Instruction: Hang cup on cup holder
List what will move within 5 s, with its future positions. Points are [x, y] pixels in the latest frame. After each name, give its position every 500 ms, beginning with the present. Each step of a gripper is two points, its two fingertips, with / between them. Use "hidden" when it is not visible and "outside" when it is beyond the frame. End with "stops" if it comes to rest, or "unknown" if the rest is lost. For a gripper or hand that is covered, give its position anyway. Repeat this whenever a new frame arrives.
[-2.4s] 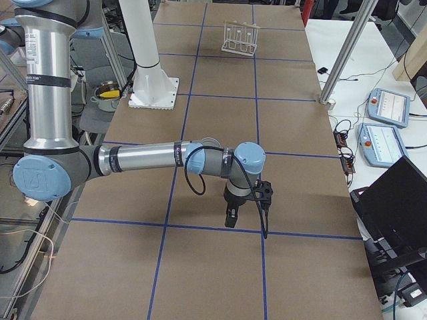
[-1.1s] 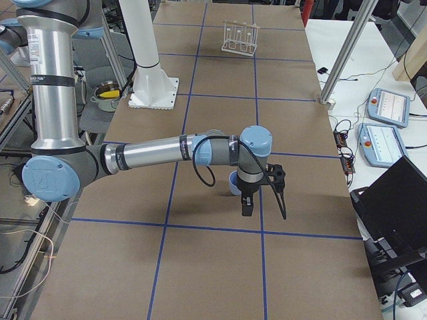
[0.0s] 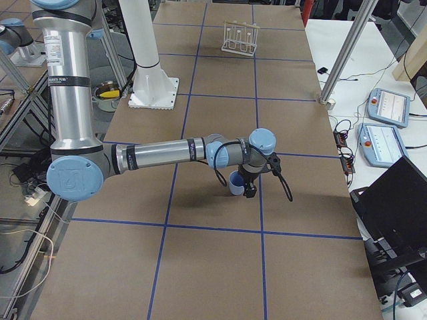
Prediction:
light blue cup: [237, 183] [237, 183] [237, 183] [237, 181] [237, 175] [237, 171] hidden hidden hidden [228, 51] [223, 43]
robot's left gripper: outside/[245, 0] outside/[246, 1] outside/[246, 1] outside/[246, 1] outside/[246, 1] outside/[247, 0] outside outside/[259, 1] [256, 7]/[256, 4] [251, 11]/[252, 3] [240, 20]/[243, 8]
robot's right gripper: [240, 174]/[246, 194] [242, 175]/[247, 194] [241, 178]/[246, 197] [239, 180]/[243, 194] [241, 185]/[242, 187] [244, 166]/[244, 167] [250, 132]/[250, 133] [245, 107]/[245, 108] [239, 84]/[239, 85] [228, 63]/[228, 64] [220, 49]/[220, 50]

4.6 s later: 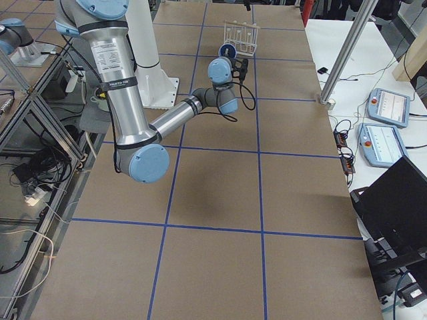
light blue cup: [228, 51] [223, 41] [218, 31] [216, 25] [216, 22] [215, 23] [215, 24] [216, 22] [217, 21] [231, 16] [250, 11]
robot's left gripper: [249, 12]/[251, 4] [239, 21]/[242, 8] [236, 23]/[240, 8] [229, 28]/[235, 11] [224, 29]/[230, 12] [219, 31]/[226, 14] [216, 29]/[222, 12] [216, 27]/[221, 14] [216, 24]/[221, 11] [237, 19]/[241, 6] [256, 12]/[260, 3]
robot's right gripper: [226, 60]/[226, 61] [220, 48]/[219, 48] [216, 39]/[216, 40] [214, 33]/[214, 34] [215, 31]/[215, 32] [215, 32]/[215, 33] [215, 33]/[215, 34] [214, 29]/[214, 38] [218, 34]/[217, 52] [235, 59]/[237, 78] [261, 87]/[265, 107]

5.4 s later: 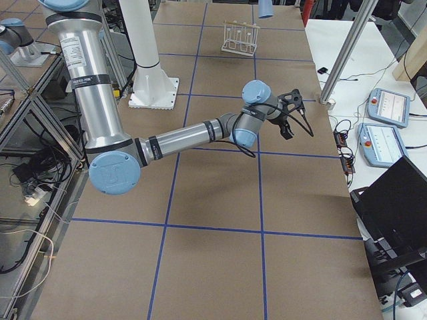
light blue cup: [266, 7] [264, 5] [261, 7] [256, 16] [254, 21] [251, 27] [250, 32] [248, 37] [247, 41] stops
robot's left gripper: [265, 2]/outside outside outside/[265, 0] [259, 8]/[259, 12] [257, 14]/[256, 18] [256, 19]/[255, 24] [255, 24]/[255, 29] [255, 23]/[254, 30] [258, 11]/[255, 18] [253, 0]/[252, 8] outside/[251, 2]
robot's right gripper: [285, 115]/[291, 134] [286, 149]/[293, 167] [267, 171]/[274, 190] [264, 170]/[271, 188] [261, 165]/[267, 184] [260, 165]/[265, 184] [260, 165]/[265, 185] [260, 165]/[265, 185] [259, 166]/[264, 185] [253, 174]/[257, 194] [246, 188]/[248, 209]

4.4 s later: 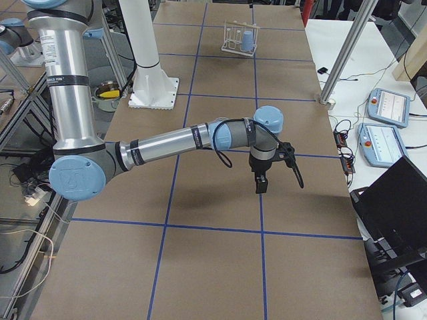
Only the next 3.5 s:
robot's left gripper: [254, 1]/[252, 9] outside/[251, 2] outside outside stops
robot's right gripper: [254, 172]/[258, 192] [247, 185]/[249, 207] [237, 199]/[236, 223] [230, 204]/[229, 228] [231, 202]/[231, 227] stops

